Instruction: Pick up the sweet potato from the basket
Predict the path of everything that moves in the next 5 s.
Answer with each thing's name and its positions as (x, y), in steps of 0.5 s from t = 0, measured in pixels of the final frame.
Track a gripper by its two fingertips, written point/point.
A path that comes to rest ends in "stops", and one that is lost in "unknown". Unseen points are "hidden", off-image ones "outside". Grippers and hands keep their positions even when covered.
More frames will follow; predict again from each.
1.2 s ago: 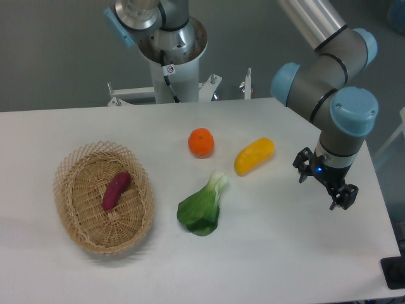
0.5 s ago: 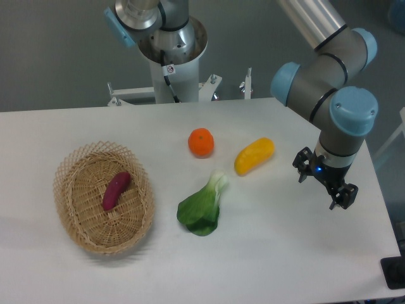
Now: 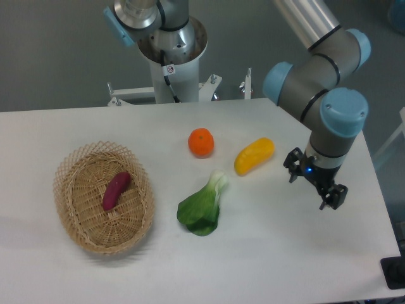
purple sweet potato: (116, 191) (116, 191) (116, 191) (116, 191) (116, 191) (116, 191) (117, 193) (118, 196) (120, 198) (151, 203) (189, 208)
gripper: (324, 205)/(295, 180) (291, 218)/(261, 195) (242, 227)/(211, 205) (158, 220)/(131, 197) (132, 203)/(104, 185) (132, 204)/(103, 188) (128, 204)/(106, 192) (115, 201)/(114, 201) (114, 205)/(113, 205) (133, 214)/(132, 213) (181, 220)/(179, 220)

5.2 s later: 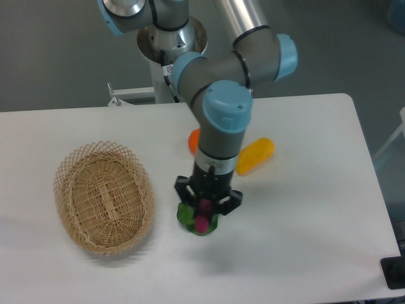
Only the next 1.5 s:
purple sweet potato: (206, 210) (253, 206) (293, 199) (314, 196)
gripper: (204, 218)/(202, 217) (248, 215)/(247, 215) (288, 207)/(288, 207) (311, 204)/(310, 204)

